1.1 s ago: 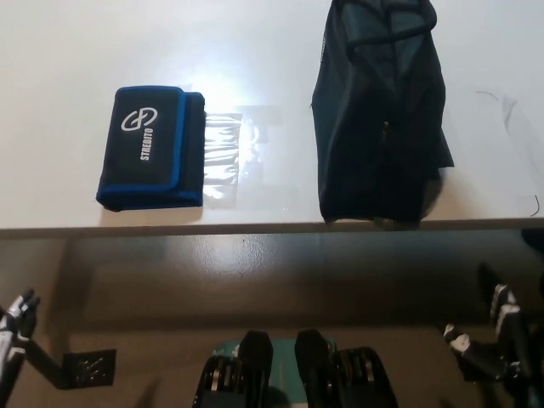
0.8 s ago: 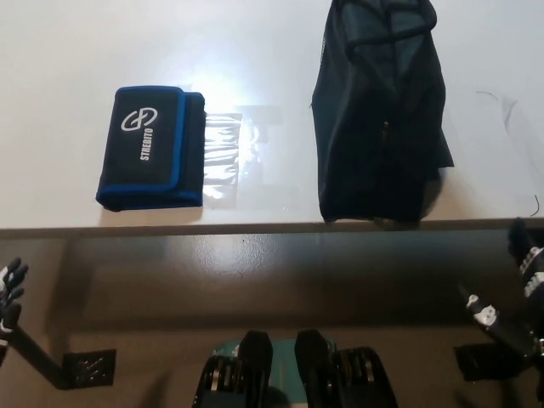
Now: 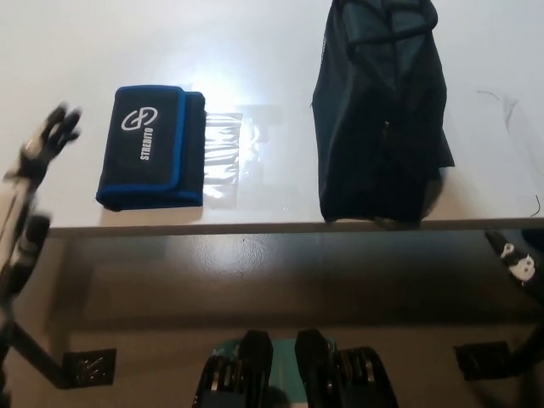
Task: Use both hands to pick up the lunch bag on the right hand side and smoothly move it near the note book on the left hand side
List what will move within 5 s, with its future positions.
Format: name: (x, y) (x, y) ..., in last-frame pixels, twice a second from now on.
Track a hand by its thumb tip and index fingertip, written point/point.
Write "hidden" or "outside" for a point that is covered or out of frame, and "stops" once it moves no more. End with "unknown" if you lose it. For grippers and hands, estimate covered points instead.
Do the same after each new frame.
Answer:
dark lunch bag: (381, 104) (381, 104) (381, 104) (381, 104) (377, 104) (361, 104) (329, 103) (281, 100) (255, 96) stops
left robot hand: (42, 216)/(64, 105) (144, 50)/(153, 0) (219, 26)/(223, 3) (269, 33)/(272, 19) (311, 49)/(319, 39) (331, 50)/(339, 45) (293, 52)/(303, 45) (245, 50)/(252, 41) (214, 46)/(221, 38) (205, 54)/(209, 45) (196, 80)/(194, 67)
right robot hand: (489, 233)/(542, 172) (496, 164)/(542, 110) (491, 106)/(531, 75) (468, 66)/(492, 56) (438, 62)/(452, 53) (407, 70)/(420, 55) (356, 76)/(376, 51) (297, 70)/(322, 48) (267, 63)/(295, 44) (265, 69)/(293, 44) (282, 87)/(307, 48)

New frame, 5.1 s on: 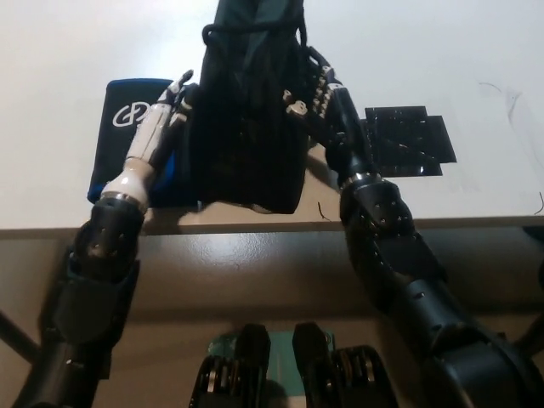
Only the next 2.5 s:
left robot hand: (195, 85)/(191, 71) (155, 98)/(142, 60) (89, 183)/(81, 134) (31, 265)/(30, 212) outside outside
right robot hand: (285, 91)/(309, 48) (312, 108)/(361, 44) (371, 171)/(432, 102) (431, 244)/(497, 175) (448, 298)/(508, 235) (447, 332)/(505, 269)

